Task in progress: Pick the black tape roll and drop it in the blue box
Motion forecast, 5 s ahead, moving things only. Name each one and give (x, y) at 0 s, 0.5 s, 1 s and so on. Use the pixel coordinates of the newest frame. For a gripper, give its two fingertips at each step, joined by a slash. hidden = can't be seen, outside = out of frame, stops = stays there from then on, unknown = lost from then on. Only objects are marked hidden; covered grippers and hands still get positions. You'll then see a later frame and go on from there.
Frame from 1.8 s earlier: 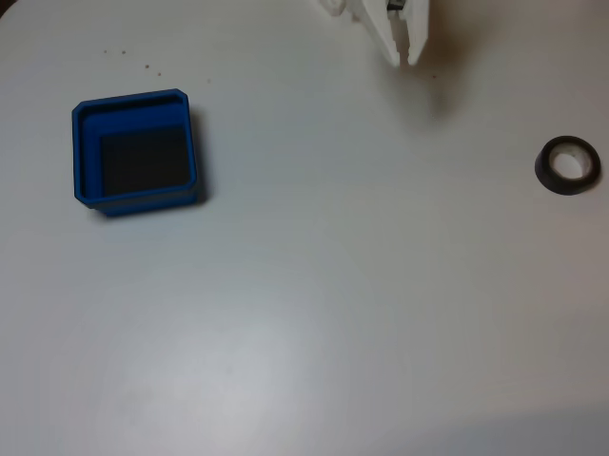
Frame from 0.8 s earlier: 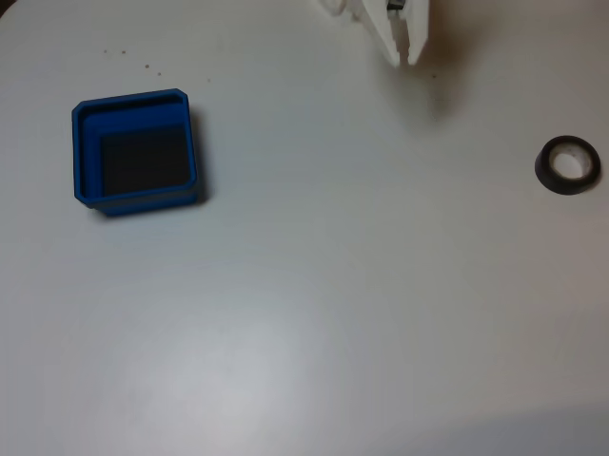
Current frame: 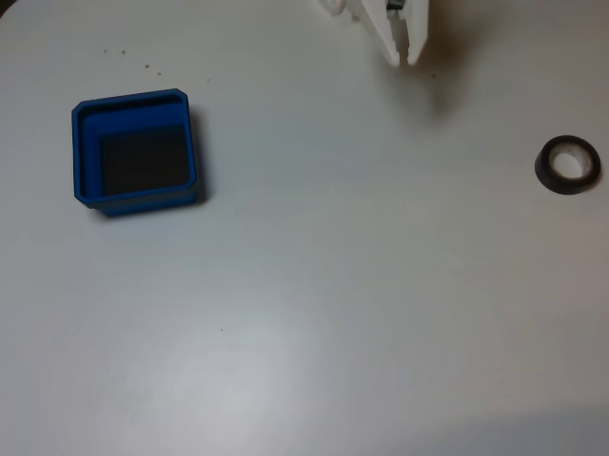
white robot gripper: (396, 65)/(412, 64) (445, 47)/(459, 44) (495, 30)/(506, 24) (534, 19)/(543, 11) (531, 34)/(539, 25) (533, 59)/(543, 50) (524, 99)/(535, 90) (509, 127)/(522, 120) (508, 147)/(522, 140) (516, 137)/(529, 128) (539, 131)/(552, 121)

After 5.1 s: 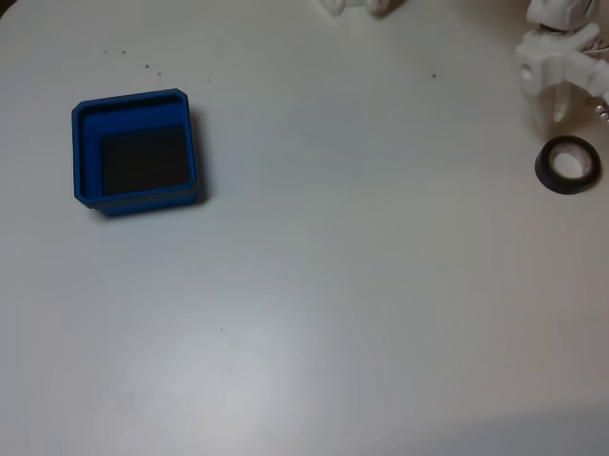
white robot gripper: (544, 130)/(558, 121) (553, 135)/(566, 126) (555, 137)/(568, 129) (557, 139)/(570, 131) (559, 141)/(573, 131) (561, 143)/(580, 130) (560, 151)/(584, 135) (546, 163)/(570, 148) (539, 171)/(564, 156) (543, 170)/(568, 156) (548, 170)/(572, 156)

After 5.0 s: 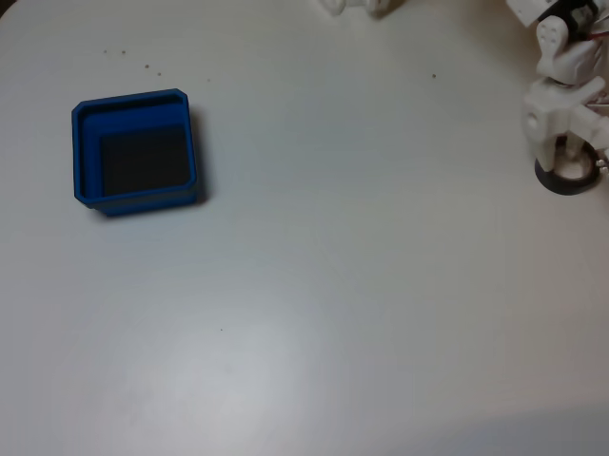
black tape roll: (568, 165) (568, 165) (569, 166) (569, 166) (569, 166) (569, 166) (569, 166) (569, 166) (569, 166) (548, 162) (526, 158)
white robot gripper: (548, 170)/(572, 156) (549, 171)/(573, 157) (557, 174)/(580, 160) (554, 176)/(579, 162) (549, 180)/(573, 165) (540, 183)/(565, 169) (534, 186)/(559, 172) (534, 187)/(557, 174) (535, 187)/(555, 176) (514, 179)/(534, 168) (493, 171)/(513, 161)

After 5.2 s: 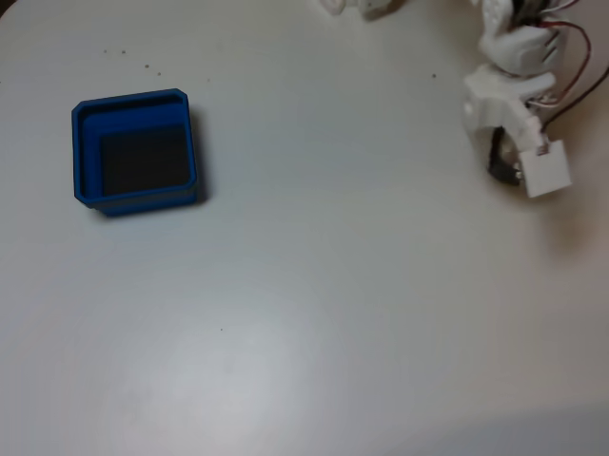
black tape roll: (518, 156) (337, 171) (223, 151) (152, 139) (147, 147) (142, 155) (141, 160) (145, 163) stops
white robot gripper: (484, 167)/(504, 158) (302, 166)/(325, 169) (192, 136)/(211, 145) (127, 117)/(141, 129) (124, 125)/(137, 138) (121, 133)/(133, 146) (121, 138)/(132, 151) (125, 141)/(136, 153) (126, 142)/(139, 156) (124, 141)/(139, 159) (113, 135)/(125, 148)

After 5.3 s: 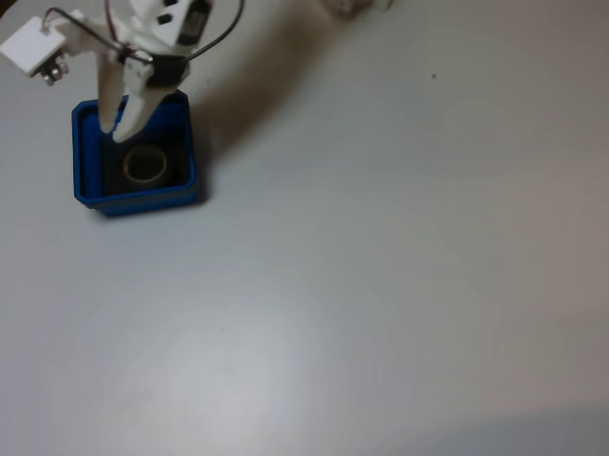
white robot gripper: (107, 131)/(117, 141) (239, 150)/(254, 154) (370, 168)/(390, 168) (410, 74)/(435, 74) outside outside (372, 37)/(389, 37) (366, 77)/(383, 78) (370, 82)/(386, 82) (373, 86)/(388, 86) (377, 72)/(393, 73)

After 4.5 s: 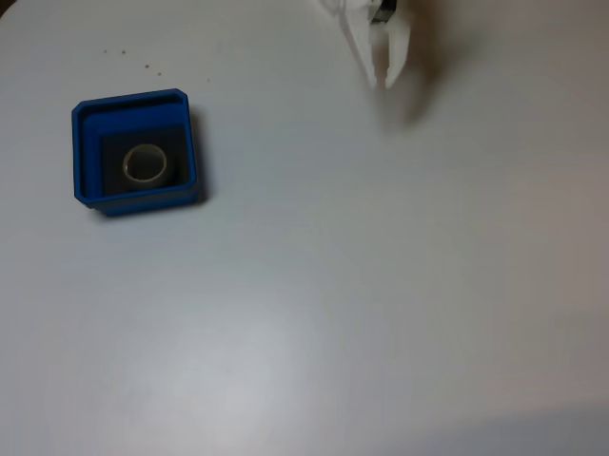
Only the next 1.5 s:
white robot gripper: (373, 86)/(388, 86) (377, 72)/(393, 73) stops

